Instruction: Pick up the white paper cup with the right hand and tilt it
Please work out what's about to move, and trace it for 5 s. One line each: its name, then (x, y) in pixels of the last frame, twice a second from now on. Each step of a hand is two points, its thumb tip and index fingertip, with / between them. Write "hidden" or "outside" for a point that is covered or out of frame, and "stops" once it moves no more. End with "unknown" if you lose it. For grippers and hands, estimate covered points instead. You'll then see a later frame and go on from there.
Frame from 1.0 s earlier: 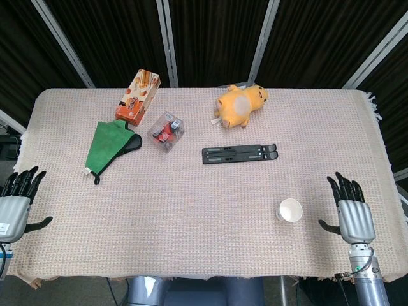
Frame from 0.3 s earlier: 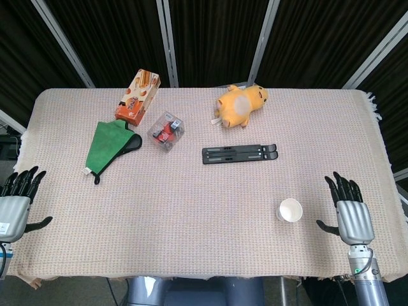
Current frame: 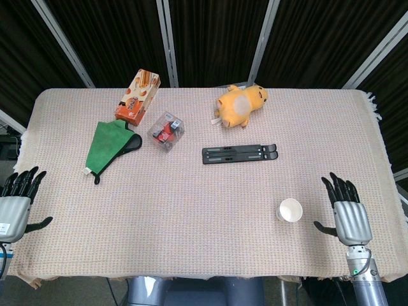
white paper cup: (289, 210) (289, 210) (289, 210) (289, 210) (289, 211) (283, 208) (265, 204) (268, 199) (277, 197) (280, 197) (280, 197)
right robot hand: (314, 222)/(322, 178) (295, 230)/(295, 188) (288, 230)/(286, 189) (284, 228)/(282, 195) (283, 223)/(283, 198) (278, 217)/(279, 197) (260, 213)/(261, 194) (263, 207)/(266, 190) (273, 205)/(277, 182) (274, 207)/(277, 179) (270, 207)/(273, 187)

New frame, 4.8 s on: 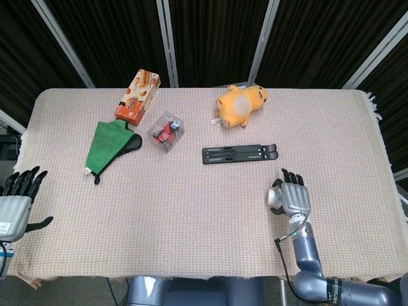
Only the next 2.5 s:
white paper cup: (280, 198) (279, 196) (266, 190) (259, 188) (263, 192) (268, 193)
right robot hand: (271, 208)/(273, 186) (270, 204)/(273, 187) (256, 195)/(263, 179) (249, 191)/(258, 177) (255, 196)/(264, 180) (260, 198)/(269, 179)

